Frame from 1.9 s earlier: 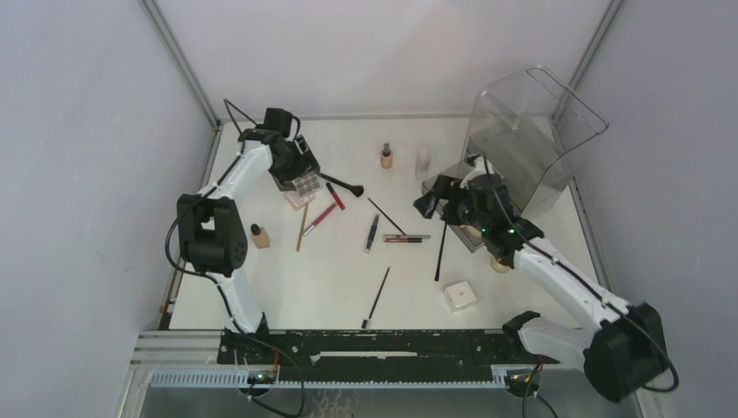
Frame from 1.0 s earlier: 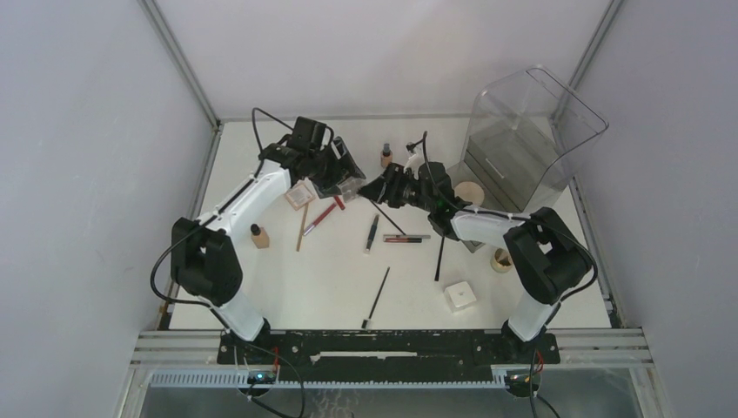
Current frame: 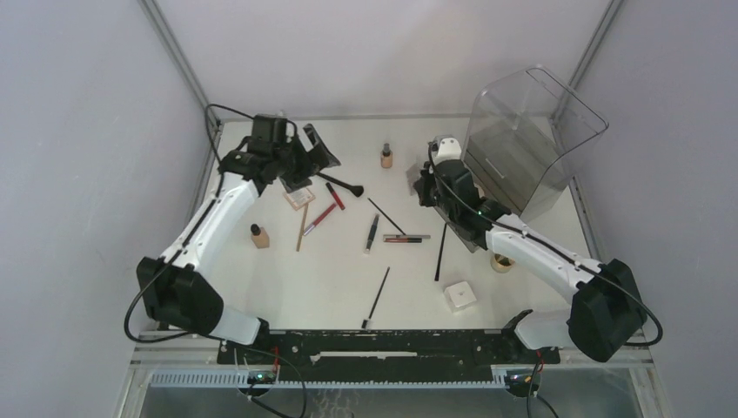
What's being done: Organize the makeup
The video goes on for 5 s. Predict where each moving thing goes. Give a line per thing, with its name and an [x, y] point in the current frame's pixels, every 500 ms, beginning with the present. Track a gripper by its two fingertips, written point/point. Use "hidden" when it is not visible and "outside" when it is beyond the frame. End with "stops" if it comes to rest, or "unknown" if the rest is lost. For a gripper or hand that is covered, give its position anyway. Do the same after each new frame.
clear eyeshadow palette: [417, 178] hidden hidden [443, 191] [443, 191] [443, 191] [443, 191] [443, 191] hidden hidden hidden
square pink blush compact: [300, 195] [300, 195] [300, 195] [300, 195] [300, 195] [300, 195] [301, 194] [299, 195] [334, 197] [361, 199] [373, 200]
robot's left gripper: [313, 181]/[338, 163] [297, 182]/[322, 164] [296, 186]/[322, 169] [298, 193]/[324, 178] [283, 201]/[311, 189] [285, 200]/[310, 187] [289, 203]/[310, 189] [289, 202]/[307, 190] [309, 197]/[329, 183] [355, 205]/[376, 191] [366, 204]/[386, 190]
robot's right gripper: [420, 184]/[420, 184] [466, 191]/[466, 191] [432, 188]/[450, 182] [466, 209]/[466, 209] [452, 208]/[462, 209] [455, 214]/[466, 214] [458, 212]/[470, 213] [461, 213]/[472, 213] [429, 209]/[445, 209] [380, 212]/[398, 210] [378, 203]/[385, 204]

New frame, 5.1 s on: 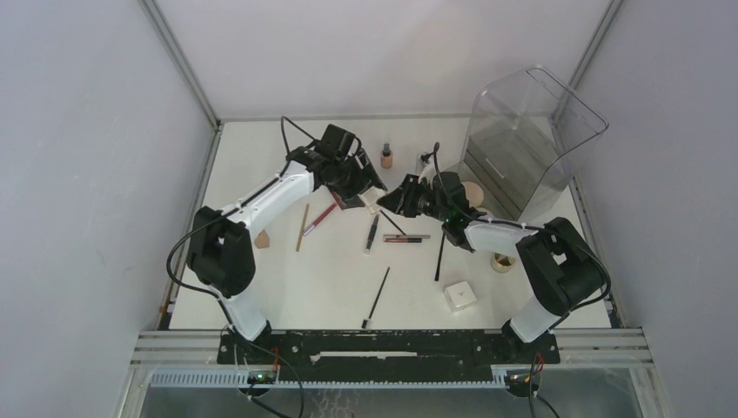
clear acrylic makeup organizer: [528, 148] [528, 148] [528, 148] [528, 148] [528, 148] [528, 147] [529, 146] [530, 145] [538, 141] stops
square pink blush compact: [374, 200] [419, 188] [446, 191] [444, 191] [443, 190] [443, 189] hidden hidden hidden hidden hidden
clear drawer with powder puffs: [462, 204] [462, 204] [462, 204] [462, 204] [463, 204] [467, 203] [477, 199] [486, 196] [493, 192] stops
robot's left gripper: [366, 204]/[386, 190] [354, 203]/[380, 185] [339, 192]/[362, 175] [343, 192]/[365, 176] [335, 190]/[357, 175] [332, 191]/[356, 177] [318, 187]/[342, 174] stops
robot's right gripper: [378, 201]/[383, 201] [404, 194]/[404, 194] [464, 197]/[464, 197] [460, 191]/[480, 187] [450, 202]/[450, 202] [443, 227]/[443, 227] [461, 184]/[461, 184] [458, 197]/[458, 197] [470, 191]/[470, 191] [478, 192]/[493, 192] [465, 202]/[479, 202]

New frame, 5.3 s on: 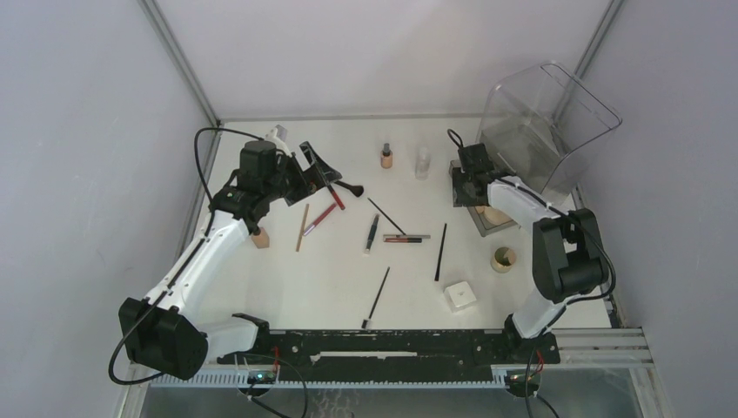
clear drawer with powder puffs: [490, 194] [490, 194] [490, 194] [490, 194] [490, 194] [492, 193] [502, 189] [508, 184] [513, 178] stops
robot's right gripper: [460, 202]/[475, 201] [479, 191]/[481, 191] [478, 202]/[483, 202] [485, 203]/[485, 203] [482, 209]/[487, 209] [459, 196]/[461, 196] [482, 203]/[482, 203] [491, 197]/[491, 197] [475, 182]/[475, 182] [525, 104]/[552, 109] [578, 129]/[598, 143]

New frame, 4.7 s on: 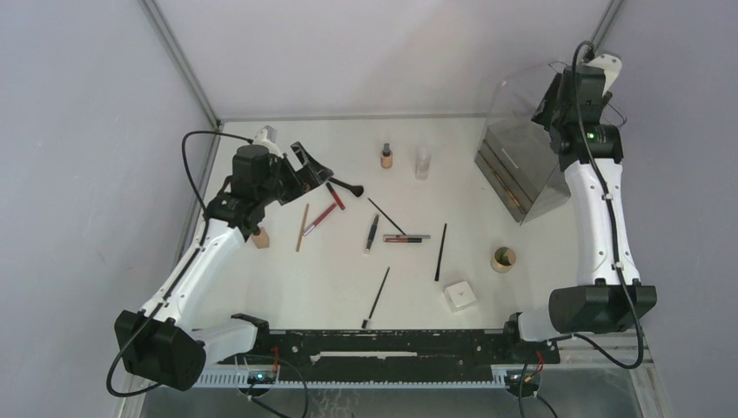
clear acrylic makeup organizer: [544, 139] [544, 139] [544, 139] [541, 141] [521, 146] [510, 148] stops
clear drawer with powder puffs: [513, 178] [513, 178] [513, 178] [509, 180] [493, 185] [484, 187] stops
smoky clear drawer: [507, 186] [507, 186] [507, 186] [504, 187] [488, 192] [480, 195] stops
robot's left gripper: [306, 186]/[331, 172] [309, 187]/[333, 174] [310, 188]/[334, 176] [310, 189]/[334, 177] [311, 187]/[335, 175] [314, 186]/[337, 174] [365, 197]/[388, 189] [447, 188]/[457, 179] [468, 186]/[474, 180] [472, 184]/[476, 180] [475, 180]/[475, 180]
robot's right gripper: [550, 111]/[574, 121] [588, 140]/[602, 151] [584, 143]/[587, 146] [579, 146]/[579, 146] [555, 153]/[555, 153] [520, 145]/[536, 149] [468, 180]/[480, 179] [518, 161]/[530, 162] [521, 169]/[533, 170] [531, 172]/[543, 174] [529, 178]/[539, 179]

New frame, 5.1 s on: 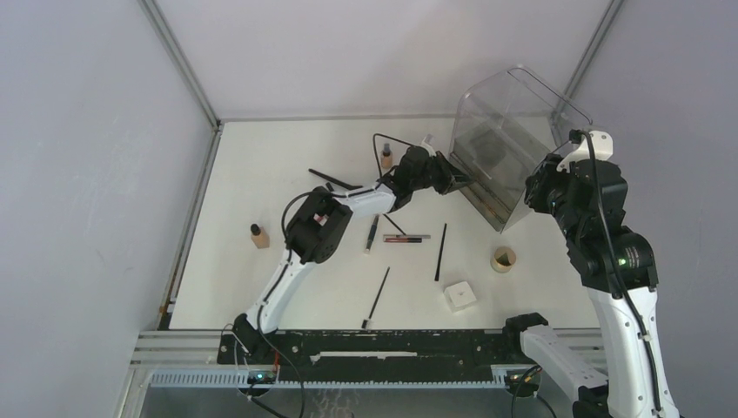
smoky clear drawer: [482, 194] [471, 197] [464, 201] [461, 202] [461, 202] [464, 203] [466, 203] [469, 205] [470, 206] [465, 210] [465, 210]
robot's left gripper: [474, 181]/[474, 181] [459, 194]/[459, 194] [450, 204]/[450, 204] [436, 214]/[436, 214] [416, 202]/[419, 201] [294, 198]/[309, 192] [284, 212]/[301, 205] stops
robot's right gripper: [529, 178]/[538, 180] [522, 179]/[531, 180] [518, 179]/[526, 180] [516, 181]/[524, 182] [453, 198]/[476, 191] [437, 208]/[459, 201] [448, 197]/[448, 197] [445, 197]/[445, 197] [450, 201]/[450, 201] [444, 210]/[444, 210] [441, 215]/[444, 213]

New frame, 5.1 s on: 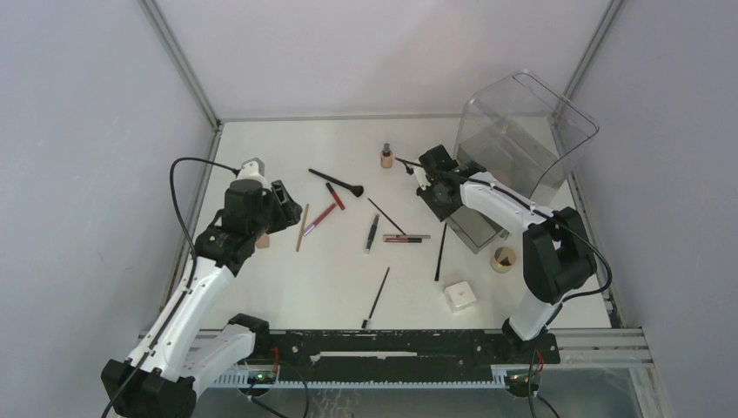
red lip gloss with silver cap: [319, 219] [319, 219] [319, 219] [319, 219] [322, 220] [328, 237] [343, 224] [359, 209] [394, 204] [436, 203] [466, 202]
robot's left gripper: [282, 214]/[300, 208] [282, 216]/[302, 209] [285, 229]/[309, 221] [311, 215]/[327, 214] [322, 221]/[325, 221] [328, 238]/[328, 238] [359, 204]/[359, 204] [366, 205]/[366, 205] [360, 208]/[370, 207] [304, 218]/[327, 213] [283, 229]/[311, 225]
robot's right gripper: [440, 217]/[445, 213] [421, 215]/[444, 197] [392, 211]/[419, 195] [410, 190]/[443, 182] [417, 191]/[450, 185] [414, 196]/[446, 189] [375, 203]/[396, 199] [361, 194]/[374, 196] [364, 189]/[364, 189] [456, 168]/[456, 168] [456, 188]/[470, 184]

